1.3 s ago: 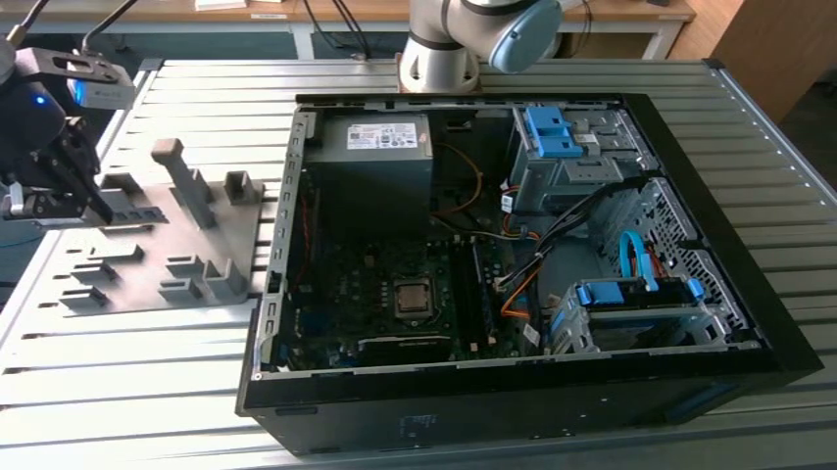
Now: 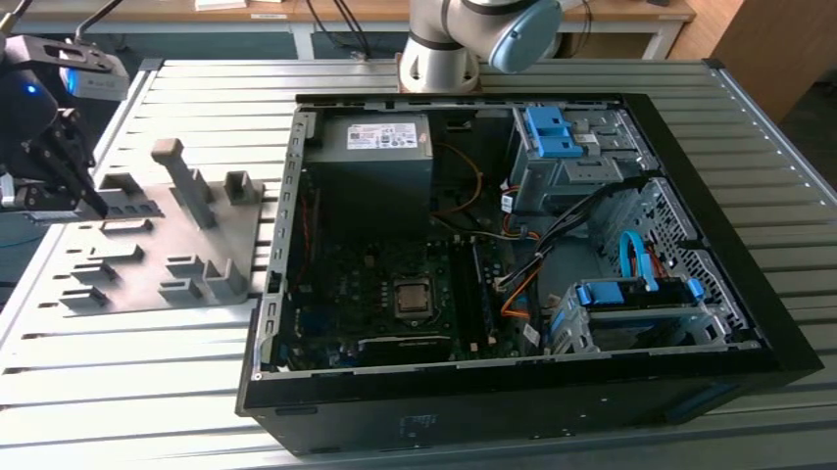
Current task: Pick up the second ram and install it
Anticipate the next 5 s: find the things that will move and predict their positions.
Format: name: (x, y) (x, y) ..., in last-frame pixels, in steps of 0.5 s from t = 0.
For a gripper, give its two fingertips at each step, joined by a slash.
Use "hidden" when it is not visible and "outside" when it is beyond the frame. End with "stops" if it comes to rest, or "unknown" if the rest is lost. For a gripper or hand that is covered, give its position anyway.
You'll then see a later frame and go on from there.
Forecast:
RAM stick with white label: (94, 211) (91, 208) (88, 205) (84, 202) (81, 198) (77, 195) (73, 191) (69, 187) (65, 182) (60, 178) (56, 173)
gripper: (99, 215)/(98, 218) (97, 212)/(96, 215) (94, 209)/(93, 212) (91, 206)/(90, 208) (88, 202)/(87, 205) (85, 199)/(84, 202) (82, 194)/(80, 197) (78, 190)/(77, 193) (74, 186)/(73, 189) (71, 182)/(69, 184) (67, 177)/(65, 179)

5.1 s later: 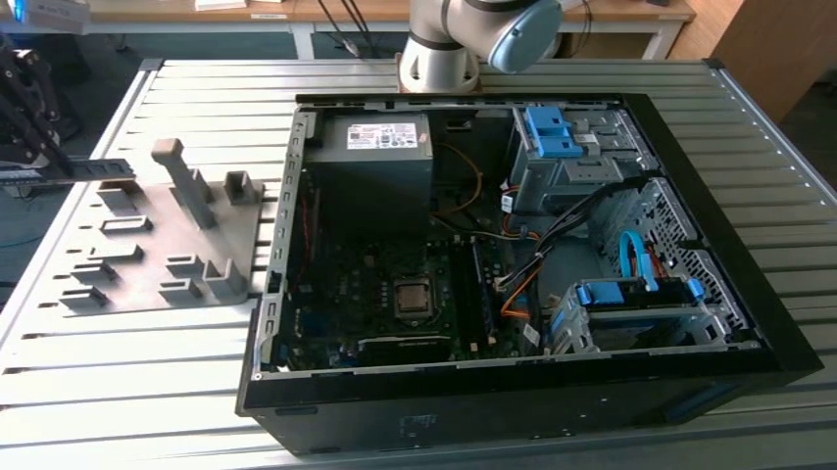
RAM stick with white label: (55, 172) (50, 166) (46, 159) (41, 153) (37, 146) (32, 140) (30, 137) (30, 137) (40, 137) (53, 137) (68, 137)
gripper: (66, 176)/(65, 179) (62, 171)/(61, 174) (58, 165)/(56, 168) (52, 159)/(51, 162) (47, 152)/(46, 155) (42, 145)/(40, 148) (41, 143)/(40, 146) (41, 143)/(40, 146) (47, 143)/(46, 146) (65, 143)/(64, 146) (82, 142)/(80, 145)

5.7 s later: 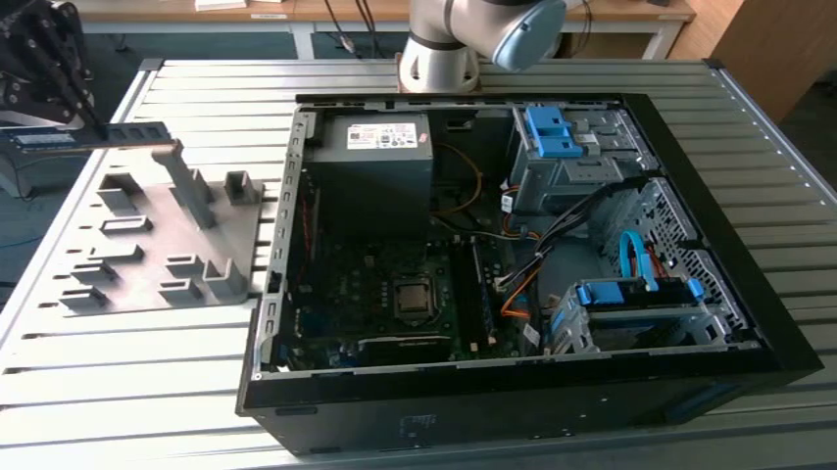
RAM stick with white label: (88, 136) (102, 136) (113, 136) (127, 135) (143, 134) (156, 134) (170, 134) (183, 134) (196, 133) (210, 133) (224, 132)
gripper: (101, 142)/(100, 145) (114, 141)/(112, 145) (126, 141)/(125, 144) (141, 141)/(140, 144) (155, 141)/(153, 144) (167, 140)/(167, 143) (181, 140)/(180, 143) (193, 140)/(192, 143) (206, 139)/(205, 142) (218, 139)/(217, 142) (231, 139)/(230, 142)

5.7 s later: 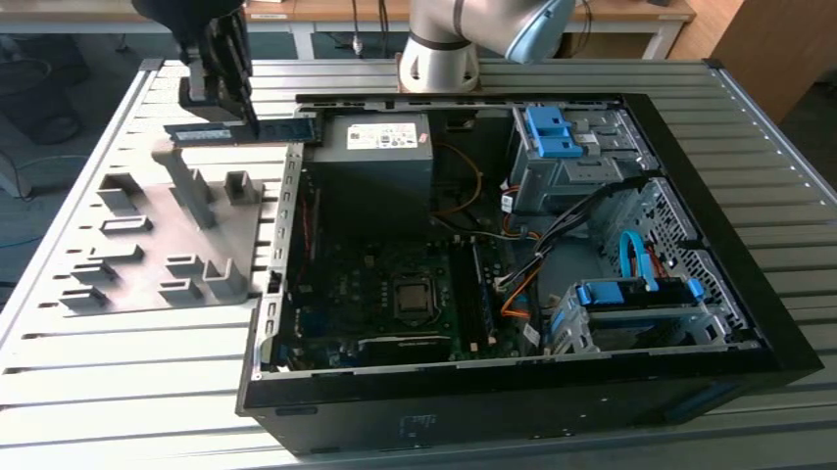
RAM stick with white label: (243, 132) (259, 132) (274, 131) (289, 131) (305, 131) (317, 131) (329, 131) (340, 131) (354, 130) (369, 129) (386, 129)
gripper: (248, 138)/(248, 141) (263, 138)/(263, 141) (281, 138)/(280, 141) (297, 138)/(297, 141) (310, 137)/(310, 140) (323, 137)/(323, 140) (335, 137)/(335, 140) (347, 137)/(347, 139) (359, 136)/(359, 139) (373, 136)/(373, 139) (389, 136)/(389, 139)

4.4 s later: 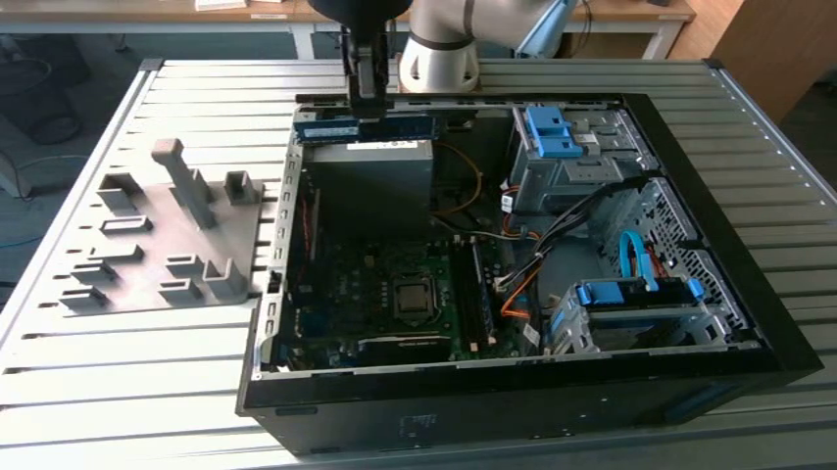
RAM stick with white label: (366, 129) (383, 129) (399, 129) (416, 130) (430, 131) (433, 131) (435, 136) (435, 146) (435, 156) (436, 166) (437, 178)
gripper: (370, 136)/(370, 139) (385, 136)/(386, 139) (402, 136)/(402, 139) (420, 135)/(421, 138) (436, 136)/(436, 138) (437, 135)/(437, 138) (437, 139)/(438, 141) (439, 150)/(440, 153) (441, 163)/(441, 166) (442, 173)/(442, 176) (443, 182)/(443, 186)

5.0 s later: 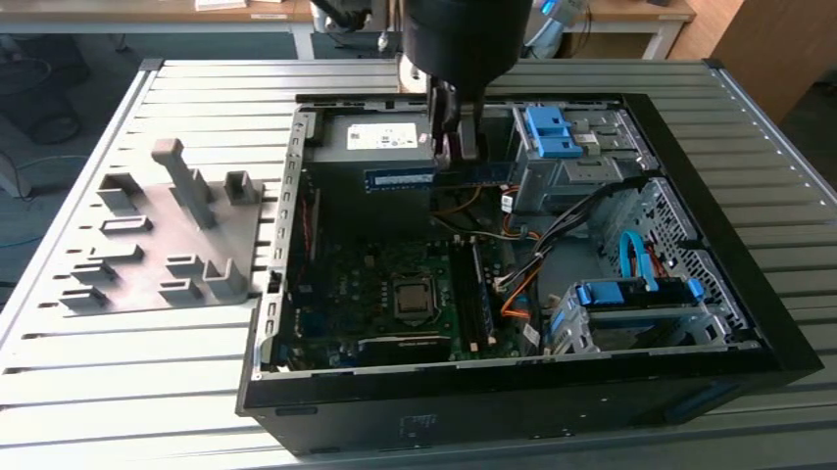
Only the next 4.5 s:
RAM stick with white label: (437, 178) (438, 189) (440, 198) (444, 205) (448, 211) (452, 217) (454, 222) (453, 225) stops
gripper: (443, 182)/(443, 186) (444, 194)/(444, 197) (444, 205)/(444, 208) (449, 212)/(449, 215) (454, 218)/(454, 221) (454, 223)/(454, 226) (453, 227)/(454, 230) (453, 230)/(453, 234) (453, 234)/(453, 237) (452, 237)/(453, 240)

